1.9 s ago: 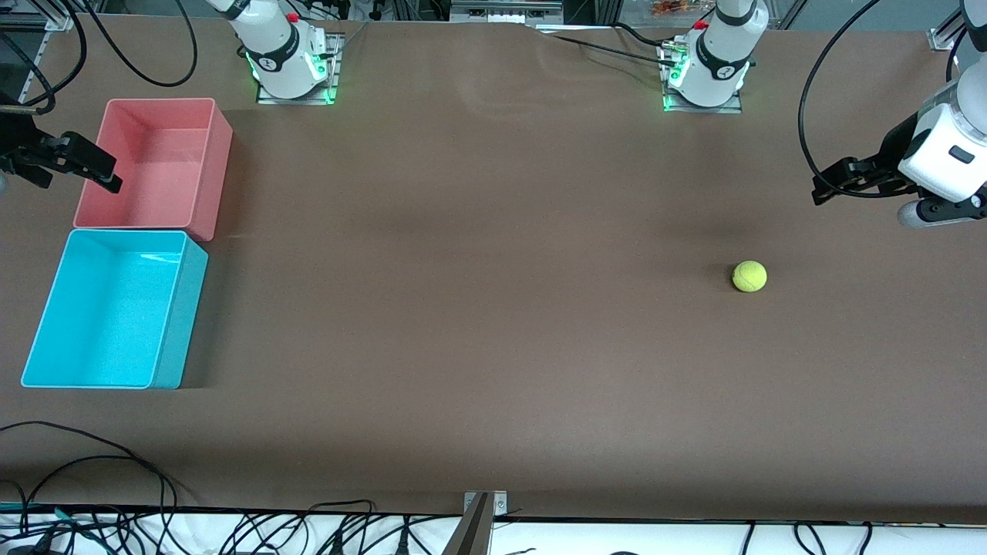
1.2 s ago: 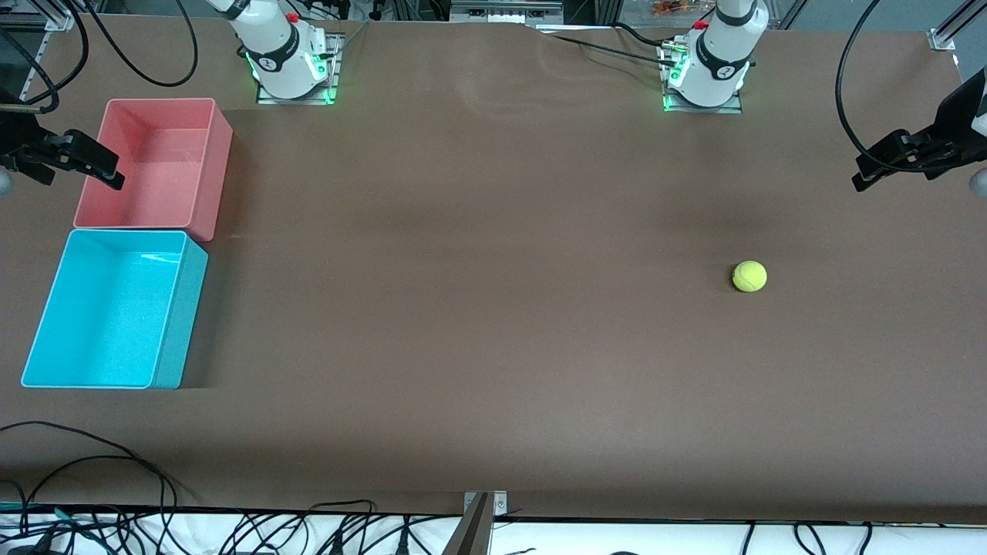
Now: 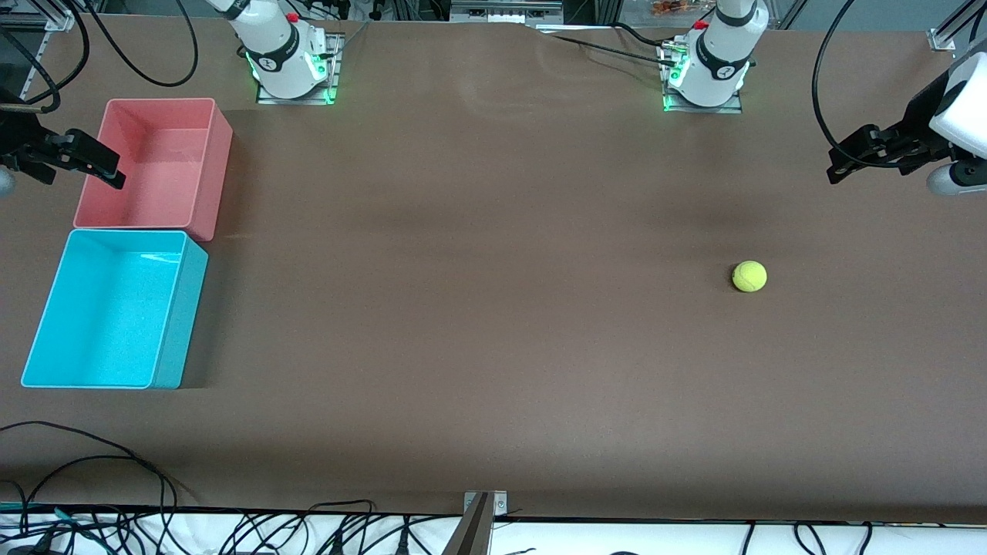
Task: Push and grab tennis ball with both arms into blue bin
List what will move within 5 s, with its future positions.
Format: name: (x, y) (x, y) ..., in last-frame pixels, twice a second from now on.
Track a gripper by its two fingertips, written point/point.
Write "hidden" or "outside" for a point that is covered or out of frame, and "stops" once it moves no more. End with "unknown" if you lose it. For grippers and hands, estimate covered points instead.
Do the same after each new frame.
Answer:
robot's left gripper: (833, 176)/(897, 168) (836, 177)/(899, 168) (837, 177)/(901, 168) (836, 176)/(900, 168) (836, 176)/(900, 168) (837, 176)/(901, 168) (837, 176)/(901, 168) (843, 196)/(904, 186) (828, 196)/(884, 186) (819, 224)/(869, 214) (797, 240)/(843, 233)
robot's right gripper: (54, 178)/(119, 183) (55, 178)/(120, 182) (57, 178)/(121, 182) (57, 178)/(121, 182) (58, 178)/(122, 182) (58, 178)/(122, 182) (58, 177)/(122, 181) (61, 177)/(125, 181) (70, 177)/(133, 179) stops

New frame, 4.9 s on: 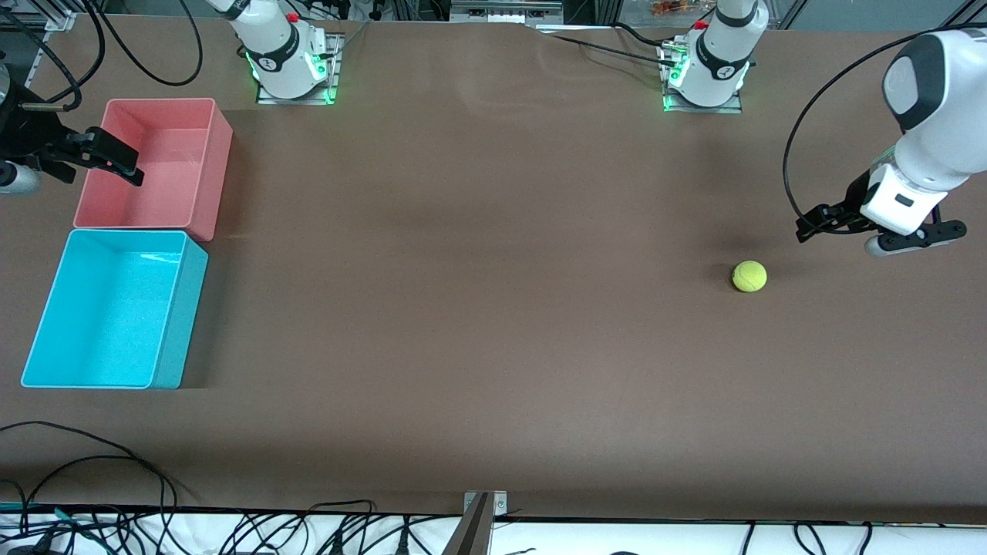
yellow tennis ball: (750, 276) (750, 276) (750, 276) (750, 276) (750, 276) (750, 276) (750, 276) (750, 276) (750, 276) (718, 280) (659, 287)
robot's left gripper: (800, 235)/(847, 226) (791, 248)/(836, 244) (768, 253)/(809, 254) (772, 250)/(794, 255) (789, 250)/(790, 250) (792, 246)/(793, 247) (785, 250)/(785, 251) (780, 263)/(780, 263) (775, 274)/(776, 275) (770, 275)/(770, 275) (714, 282)/(714, 283)

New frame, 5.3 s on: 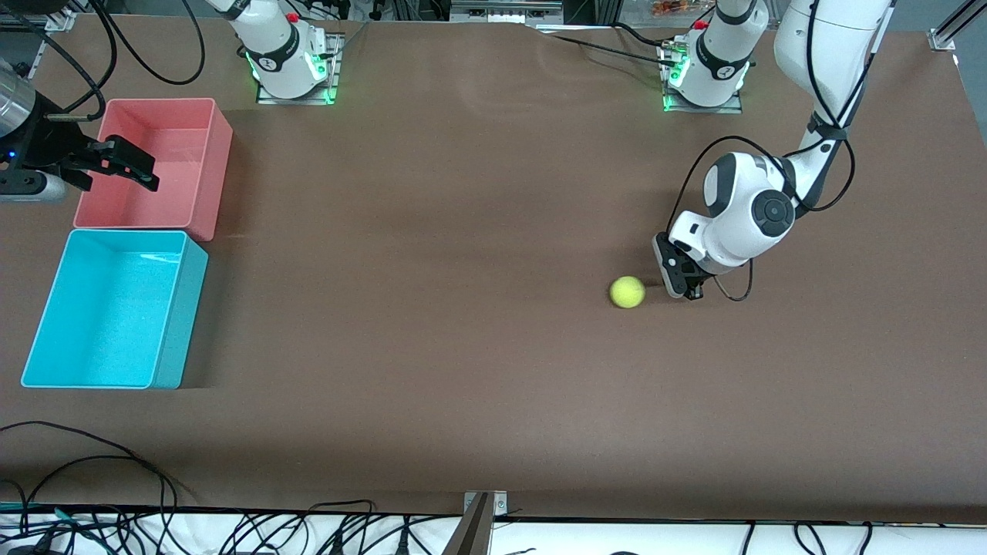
yellow tennis ball: (626, 291) (516, 304) (409, 315) (314, 324) (239, 329) (212, 331) stops
robot's left gripper: (669, 281)/(669, 281) (675, 282)/(675, 283) (675, 282)/(675, 283) (678, 283)/(678, 284) (716, 280)/(731, 304) (757, 259)/(788, 296) (772, 255)/(806, 292) (802, 249)/(844, 284) (816, 226)/(866, 257) (824, 205)/(879, 230) (815, 186)/(875, 205)
robot's right gripper: (91, 185)/(152, 185) (91, 185)/(152, 185) (96, 187)/(158, 186) (100, 187)/(161, 185) (100, 187)/(162, 185) (93, 186)/(155, 185) (119, 210)/(180, 206) (151, 255)/(208, 249) (173, 287)/(225, 269) (168, 322)/(206, 287) (185, 353)/(208, 311)

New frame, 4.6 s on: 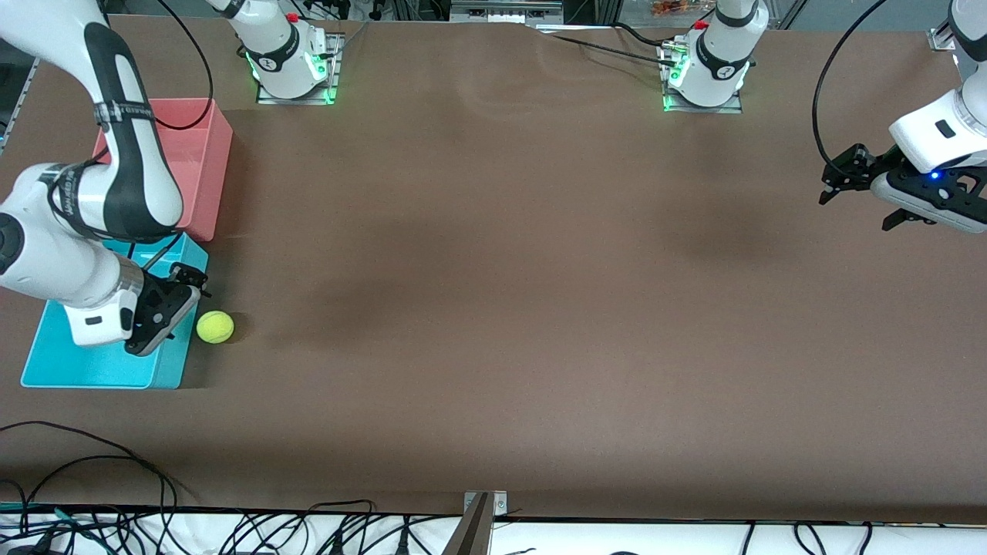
yellow tennis ball: (214, 327) (216, 326) (217, 326) (219, 325) (183, 315) (147, 305) (138, 300) (140, 299) (146, 306) stops
robot's left gripper: (824, 200)/(881, 224) (818, 180)/(880, 197) (833, 165)/(898, 174) (811, 168)/(873, 163) (811, 171)/(873, 166) (823, 168)/(886, 166) (832, 168)/(895, 167) stops
robot's right gripper: (171, 333)/(204, 295) (190, 354)/(210, 312) (198, 348)/(215, 309) (213, 339)/(225, 311) (200, 343)/(212, 314) (141, 322)/(156, 291) (114, 312)/(129, 283) (139, 312)/(151, 285) (139, 322)/(151, 295) (141, 320)/(157, 284) (91, 312)/(118, 270)

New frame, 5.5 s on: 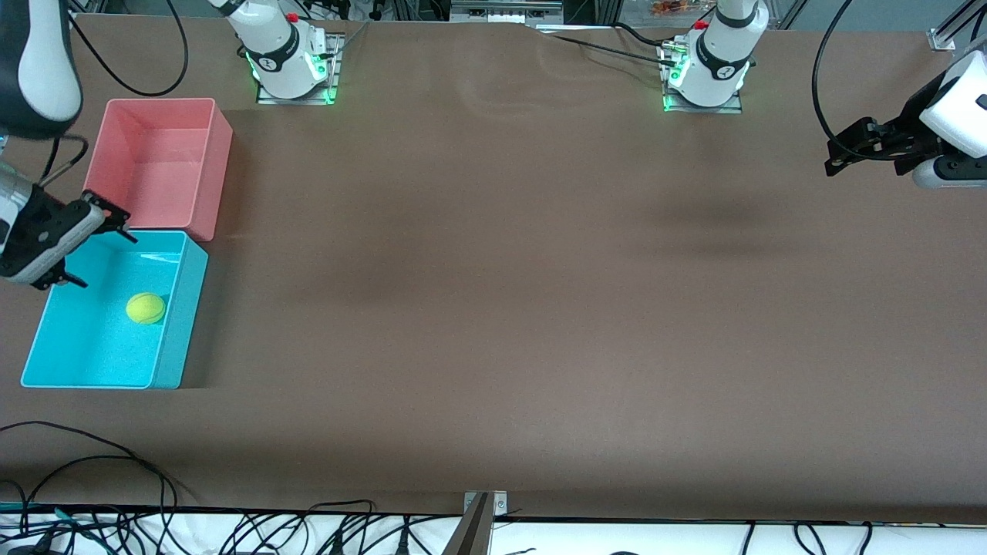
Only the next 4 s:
robot's right gripper: (85, 280)/(131, 240) (91, 225)/(150, 196) (76, 189)/(140, 184) (71, 176)/(134, 177) stops

